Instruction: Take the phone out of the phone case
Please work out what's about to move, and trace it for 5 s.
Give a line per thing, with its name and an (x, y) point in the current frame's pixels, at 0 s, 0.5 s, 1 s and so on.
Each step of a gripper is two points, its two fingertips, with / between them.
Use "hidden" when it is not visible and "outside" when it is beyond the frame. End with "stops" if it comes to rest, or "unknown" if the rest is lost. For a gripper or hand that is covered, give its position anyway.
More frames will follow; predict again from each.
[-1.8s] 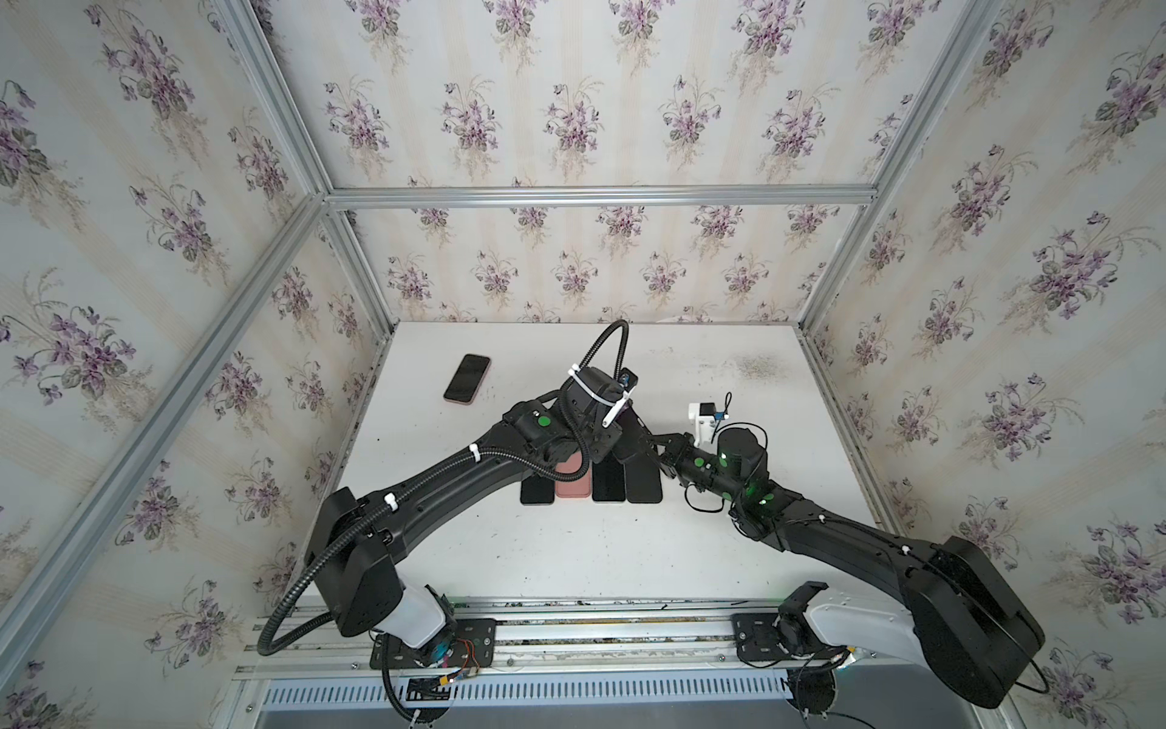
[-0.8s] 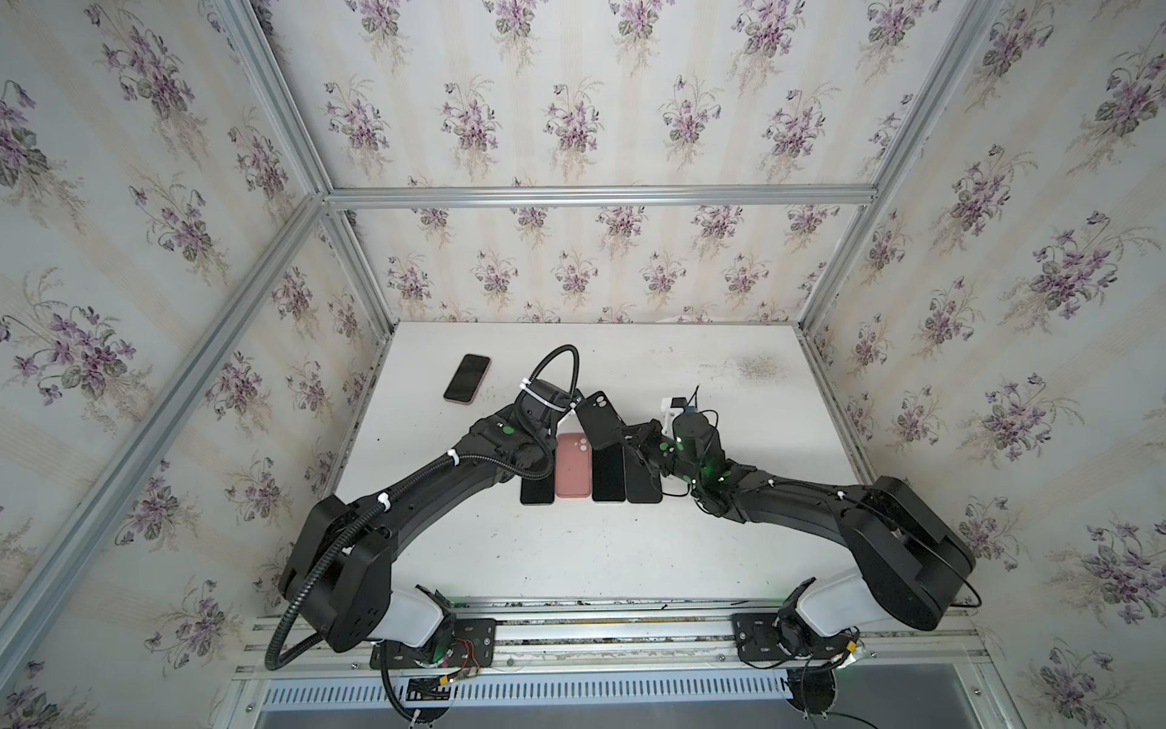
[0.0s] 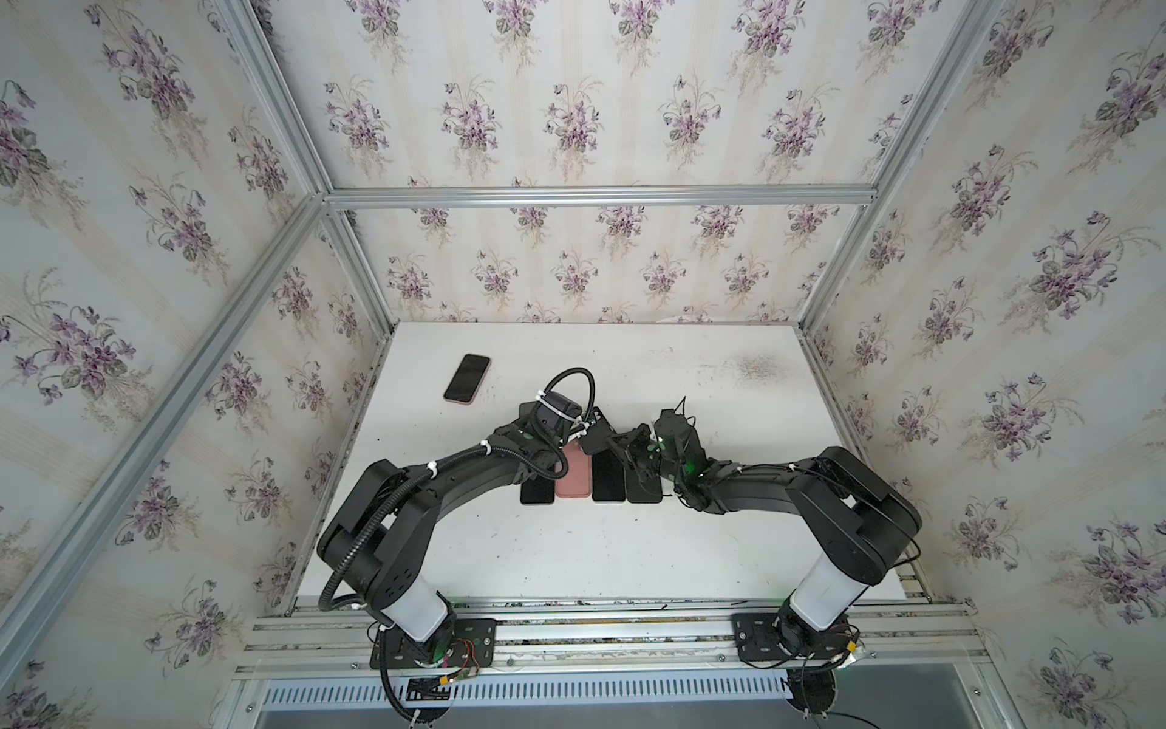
black phone case: (594, 428) (592, 424) (589, 420) (584, 416) (582, 418) (581, 419) (580, 417) stops
robot's left gripper: (538, 428)/(540, 435) (538, 438)/(540, 447) (518, 418)/(549, 438) (495, 487)/(519, 478) (505, 474)/(524, 465) (508, 459)/(527, 451) (512, 447)/(530, 439) (507, 430)/(531, 419) (513, 421)/(536, 410) stops
robot's right gripper: (607, 438)/(608, 440) (608, 434)/(609, 436) (601, 426)/(602, 428) (596, 426)/(597, 429) (597, 426)/(598, 428) (594, 427)/(596, 430) (594, 429)/(595, 431) (586, 419)/(587, 422) (581, 411)/(588, 423) (575, 405)/(595, 427) (585, 416)/(604, 422)

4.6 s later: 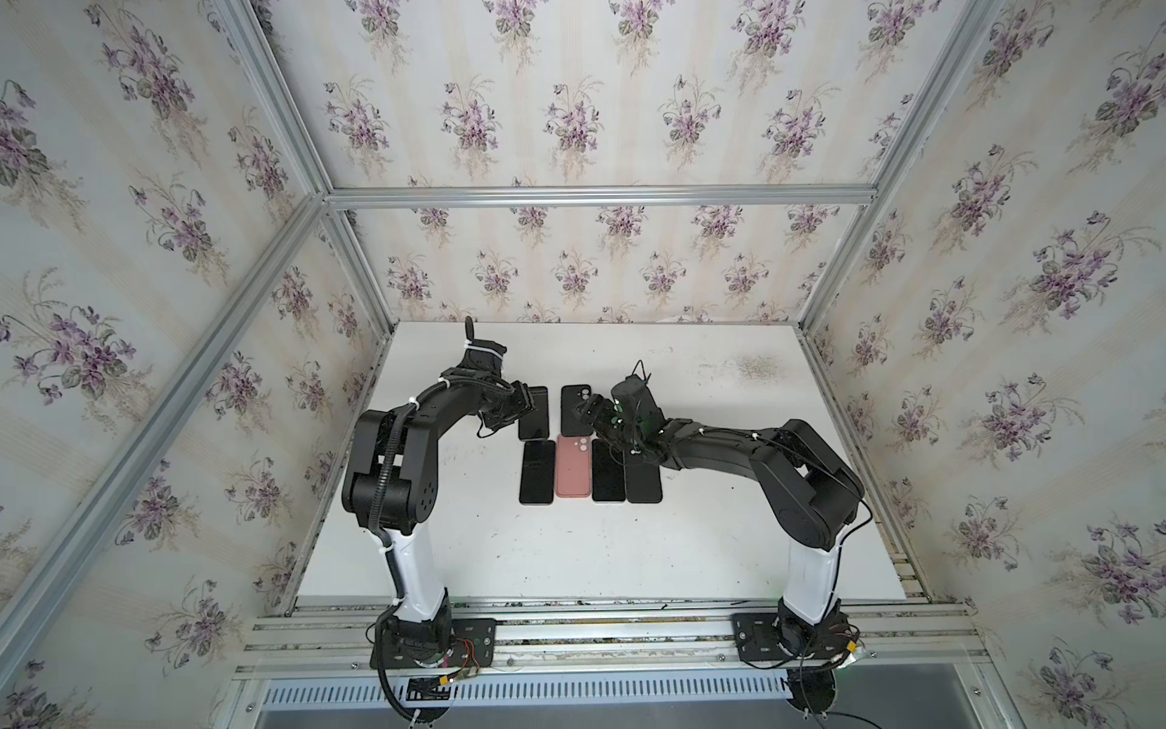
robot's left gripper: (515, 420)/(537, 408) (518, 420)/(540, 409) (522, 421)/(543, 410) (524, 418)/(545, 407) (526, 415)/(546, 405) (514, 407)/(539, 396) (513, 410)/(537, 398) (519, 413)/(543, 401) (528, 411)/(551, 399) (530, 410)/(553, 397) (468, 368)/(505, 350)
robot's right gripper: (575, 407)/(597, 426) (587, 420)/(604, 424) (585, 417)/(593, 418) (588, 410)/(593, 410) (588, 408)/(592, 408) (586, 413)/(595, 414) (593, 409)/(611, 411) (584, 414)/(601, 417) (575, 416)/(592, 420) (572, 414)/(595, 418) (591, 390)/(627, 386)

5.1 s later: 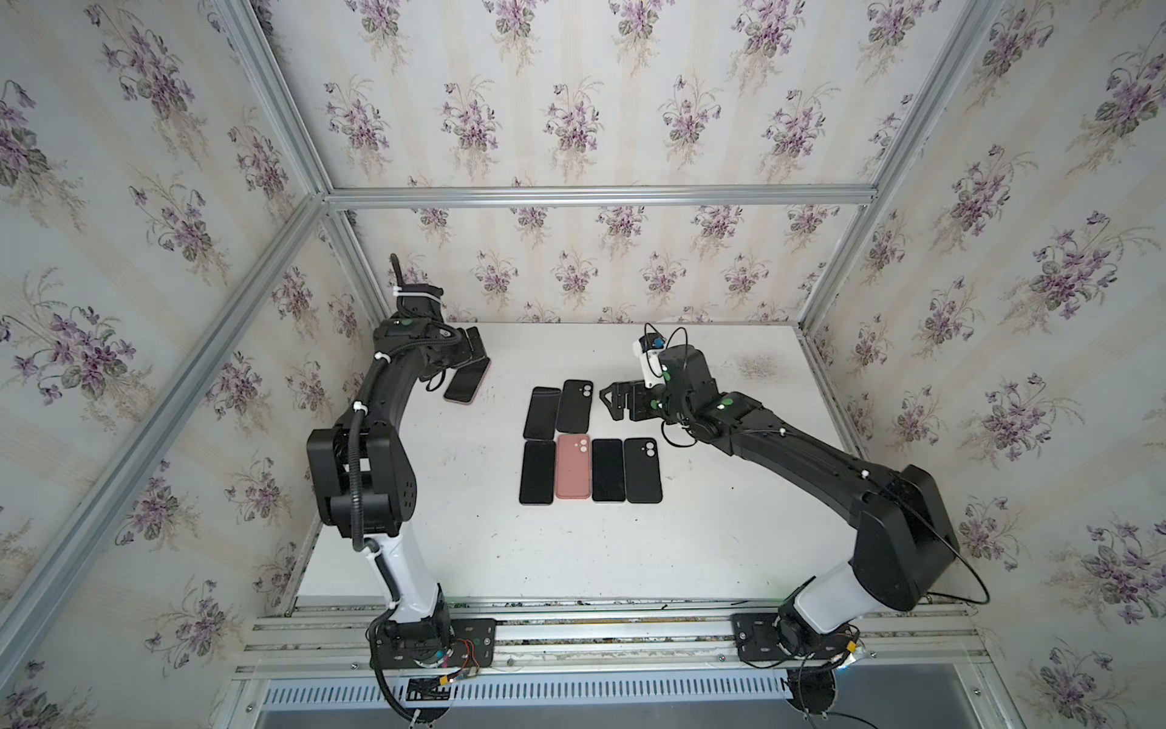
phone in pink case: (466, 377) (466, 377) (466, 377) (465, 379) (465, 379) (466, 379) (467, 379) (469, 381) (479, 384) (495, 385) (516, 388)
robot's left gripper: (444, 367)/(484, 351) (436, 373)/(477, 370) (445, 371)/(484, 369) (448, 380)/(487, 377) (450, 383)/(486, 381) (452, 385)/(485, 382) (453, 387)/(486, 385) (456, 390)/(485, 389) (468, 397)/(495, 389) (487, 399)/(512, 386) (509, 406)/(532, 391)
robot's right gripper: (601, 394)/(639, 389) (606, 396)/(643, 392) (593, 384)/(630, 381) (588, 374)/(624, 373) (589, 367)/(623, 368) (602, 353)/(636, 358) (606, 354)/(639, 360) (611, 352)/(644, 359) (605, 363)/(634, 373) (547, 400)/(576, 405) (522, 403)/(546, 409)

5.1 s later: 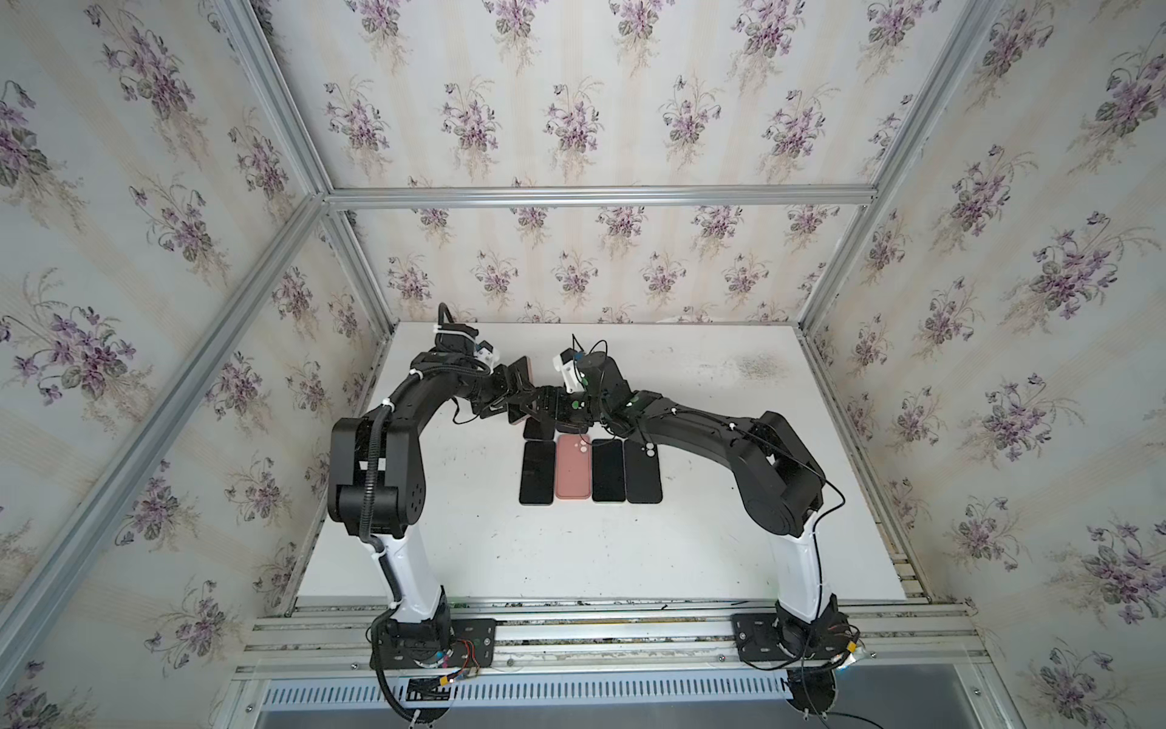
phone in pink case: (519, 388) (530, 388) (530, 388) (556, 390) (638, 363) (619, 381) (614, 397) (610, 401) (610, 403) (591, 352) (579, 320)
robot's left gripper: (511, 406)/(534, 391) (522, 407)/(545, 392) (525, 406)/(548, 392) (535, 350)/(559, 333) (543, 314)/(567, 314) (564, 354)/(579, 380) (575, 355)/(583, 378) (585, 366)/(588, 379) (589, 377)/(590, 380) (560, 316)/(562, 316) (541, 310)/(541, 306)
robot's right gripper: (522, 405)/(545, 410) (530, 406)/(542, 409) (538, 404)/(540, 405) (562, 406)/(566, 406) (645, 389)/(649, 387) (635, 407)/(636, 402) (629, 422)/(629, 416) (625, 425)/(626, 419) (625, 427)/(625, 422) (641, 374)/(656, 366) (632, 356)/(640, 365)

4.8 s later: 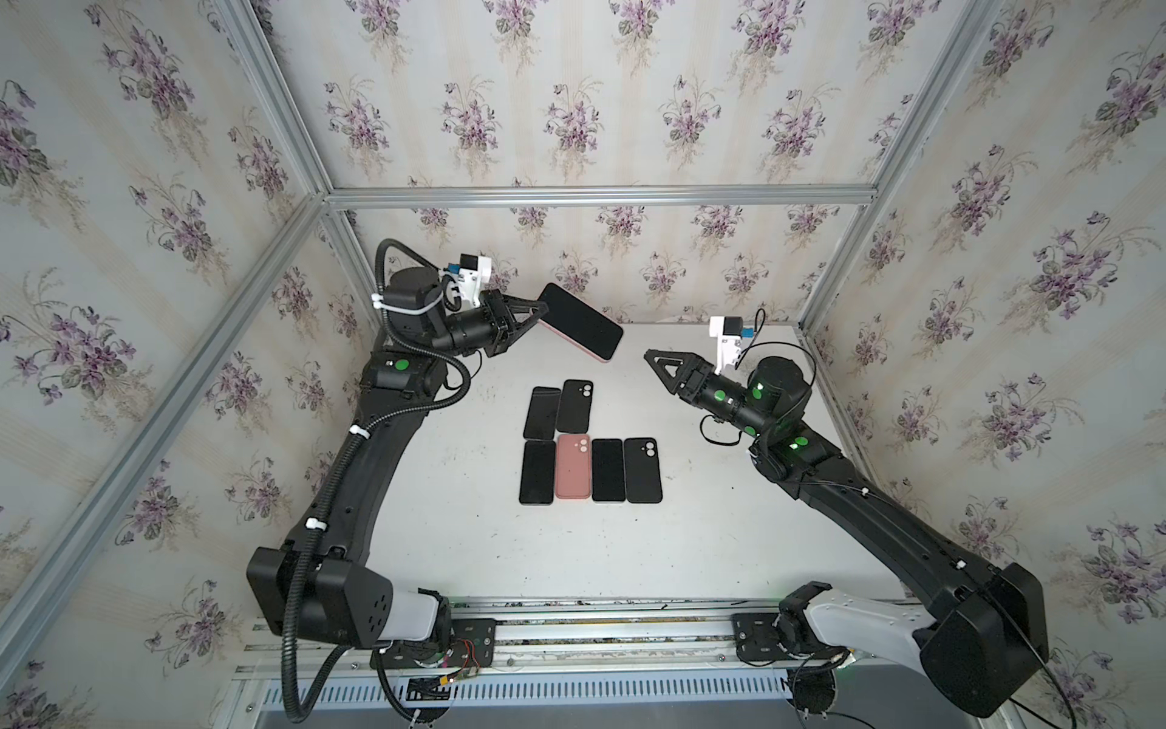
robot's left gripper: (544, 310)/(545, 307) (539, 310)/(539, 306) (540, 315)/(540, 311) (540, 315)/(540, 312) (539, 314)/(539, 310) (544, 312)/(544, 308) (555, 311)/(555, 307) (554, 311)/(555, 308) (556, 314)/(557, 311) (557, 317)/(558, 314) (567, 314)/(568, 310)
robot's right gripper: (646, 355)/(657, 362) (607, 362)/(613, 371) (603, 342)/(605, 352) (605, 341)/(605, 345) (605, 338)/(605, 341) (609, 353)/(608, 353) (621, 353)/(622, 352) (650, 381)/(663, 366) (626, 376)/(634, 363) (625, 370)/(632, 359) (614, 382)/(625, 371)

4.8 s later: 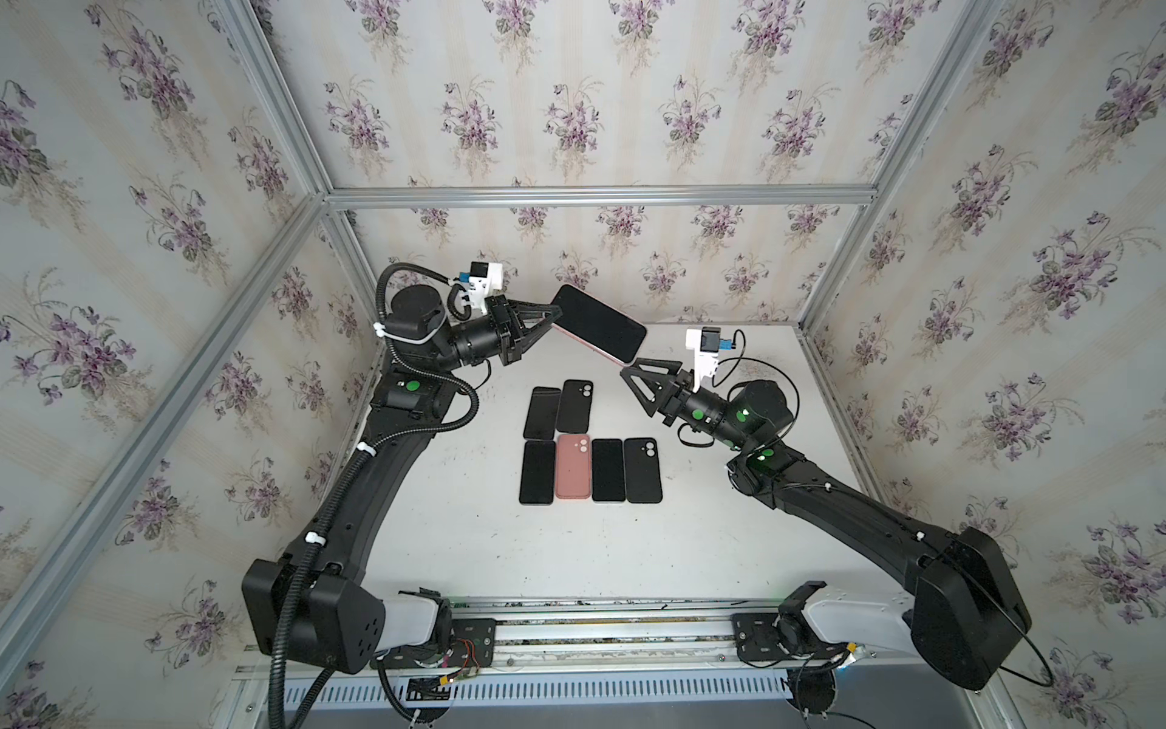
robot's right gripper: (622, 373)/(630, 363) (619, 384)/(632, 370) (632, 366)/(638, 353) (634, 355)/(635, 353) (633, 357)/(633, 356) (629, 356)/(629, 356) (627, 358)/(626, 358) (624, 360)/(623, 360) (624, 360)/(623, 360) (628, 363)/(627, 362) (625, 349)/(626, 345)

